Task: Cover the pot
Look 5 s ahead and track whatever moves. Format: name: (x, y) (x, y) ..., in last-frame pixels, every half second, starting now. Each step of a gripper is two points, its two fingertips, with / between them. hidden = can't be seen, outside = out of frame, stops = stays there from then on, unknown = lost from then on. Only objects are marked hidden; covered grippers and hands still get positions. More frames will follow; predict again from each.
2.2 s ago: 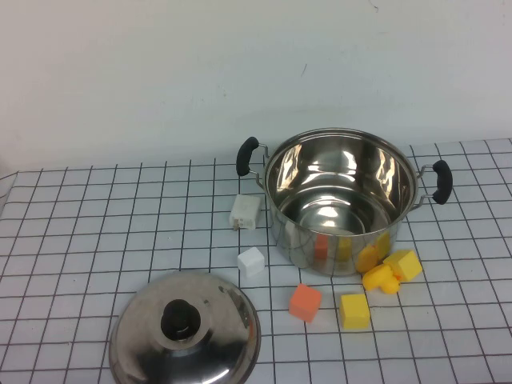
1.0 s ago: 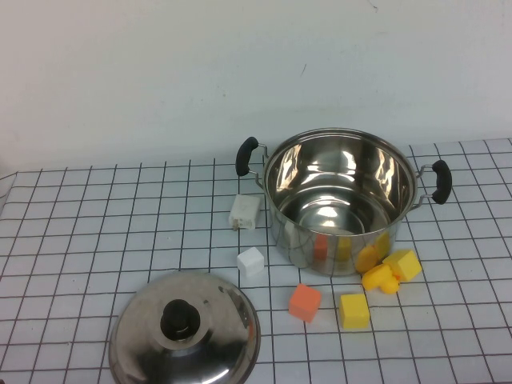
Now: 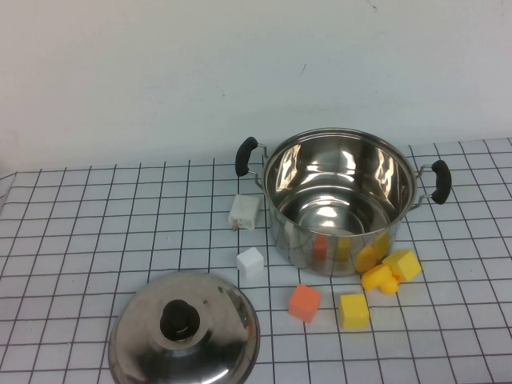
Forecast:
steel lid with black knob: (185, 333) (185, 333) (185, 333) (186, 332) (189, 331) (191, 330) (168, 336) (159, 328) (221, 257) (278, 205) (311, 185)
robot's left gripper: outside (12, 231)/(12, 231) (154, 293)/(155, 293) (142, 343)/(170, 345) (158, 333)/(192, 342) (171, 313)/(205, 322) (153, 317)/(179, 322) (134, 328)/(158, 330) (175, 211)/(199, 217) (242, 100)/(266, 103) (324, 108)/(348, 118)

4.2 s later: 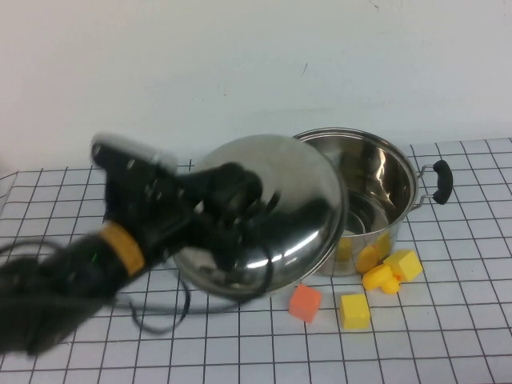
steel lid with black knob: (258, 216) (291, 197) (324, 178) (343, 167) (342, 168) (341, 170) (341, 172) (340, 173) stops
robot's left gripper: (225, 169)/(249, 177) (275, 88)/(301, 93) (333, 115)/(355, 125) (346, 131)/(366, 143) (347, 135)/(366, 148) (334, 128)/(355, 139) (336, 139)/(357, 148) (331, 138)/(357, 149) (267, 54)/(303, 60) (255, 4)/(257, 4) (174, 7)/(175, 7)

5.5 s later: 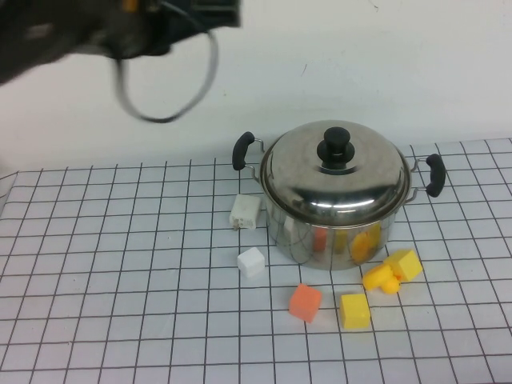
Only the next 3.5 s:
robot's left gripper: (155, 7)/(155, 7) outside outside outside outside outside outside outside

